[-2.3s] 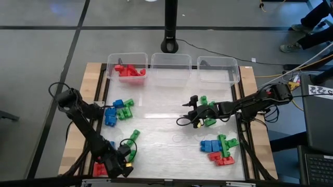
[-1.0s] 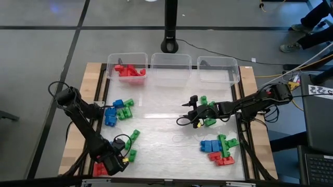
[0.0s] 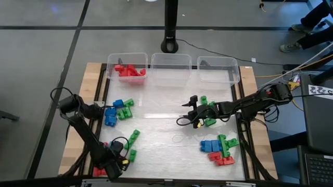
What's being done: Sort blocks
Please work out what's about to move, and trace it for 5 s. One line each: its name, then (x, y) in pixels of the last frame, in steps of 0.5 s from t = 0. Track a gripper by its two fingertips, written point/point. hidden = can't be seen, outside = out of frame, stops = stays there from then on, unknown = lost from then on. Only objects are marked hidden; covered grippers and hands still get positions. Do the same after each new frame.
red block: hidden hidden hidden (130, 139) (134, 114) (135, 89) (132, 74) hidden hidden (134, 71) (134, 71)
robot's left gripper: (115, 158)/(122, 162) (116, 157)/(122, 161) (120, 156)/(123, 159) (125, 149)/(128, 152) (137, 112)/(139, 116) (135, 72)/(138, 76) (128, 55)/(132, 57) (124, 54)/(131, 58) (140, 74)/(145, 81) (140, 111)/(143, 119) (125, 133)/(129, 140)

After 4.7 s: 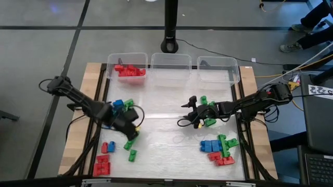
small red block: (105, 148) (105, 148) hidden hidden hidden hidden hidden hidden hidden hidden (124, 111)
robot's left gripper: (134, 121)/(138, 128) (117, 141)/(122, 147) (108, 145)/(113, 153) (111, 141)/(114, 149) (113, 126)/(118, 134) (103, 147)/(111, 151) (103, 148)/(111, 151) (103, 149)/(111, 152) (106, 149)/(110, 151) (105, 146)/(109, 148) (129, 109)/(133, 111)

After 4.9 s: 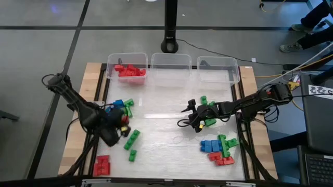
small red block: (123, 119) (124, 78) (127, 74) hidden hidden (130, 73) stops
robot's left gripper: (126, 119)/(130, 121) (126, 78)/(131, 80) (124, 62)/(129, 65) (129, 69)/(136, 74) (140, 99)/(144, 106) (137, 120)/(139, 129) (118, 139)/(120, 148) (106, 150)/(107, 160) (102, 153)/(103, 163) (104, 152)/(104, 162) (104, 152)/(105, 159)

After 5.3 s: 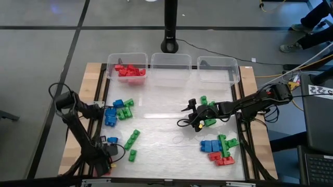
red block: (107, 158) (118, 146) (127, 110) (133, 78) (127, 64) (132, 68) stops
robot's left gripper: (106, 152)/(107, 157) (119, 145)/(120, 150) (135, 108)/(137, 113) (131, 73)/(136, 77) (123, 59)/(130, 63) (128, 69)/(134, 74) (141, 103)/(143, 113) (136, 132)/(138, 140) (111, 163)/(118, 166) (104, 173)/(112, 176) (104, 162)/(112, 166)
robot's right gripper: (183, 121)/(181, 111) (183, 121)/(181, 111) (183, 119)/(181, 109) (183, 114)/(182, 104) (183, 112)/(182, 103) (183, 112)/(182, 103) (183, 112)/(182, 103) (183, 113)/(182, 104) (183, 118)/(181, 108) stops

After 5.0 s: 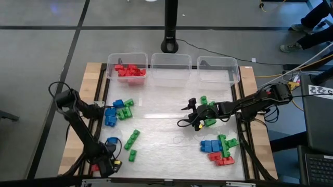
red block: hidden hidden hidden hidden hidden (127, 135) (127, 111) (126, 70) stops
robot's left gripper: (104, 162)/(112, 166) (104, 155)/(113, 158) (103, 154)/(111, 156) (103, 152)/(112, 156) (107, 153)/(111, 155) (117, 151)/(120, 154) (135, 96)/(138, 100) (125, 63)/(129, 66) (122, 60)/(129, 64) (140, 88)/(144, 94) (135, 124)/(138, 131)

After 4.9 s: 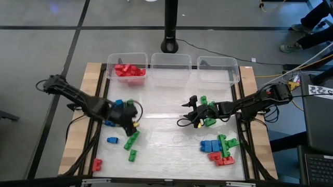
red block: (97, 165) (97, 165) (97, 165) (97, 165) (97, 165) (97, 165) (122, 155) stops
robot's left gripper: (137, 117)/(140, 124) (121, 148)/(126, 154) (98, 164)/(106, 168) (96, 163)/(104, 167) (93, 163)/(98, 171) (93, 162)/(97, 170) (104, 156)/(108, 164) (113, 151)/(117, 159) (122, 143)/(126, 151) (123, 146)/(127, 160) (122, 148)/(126, 162)

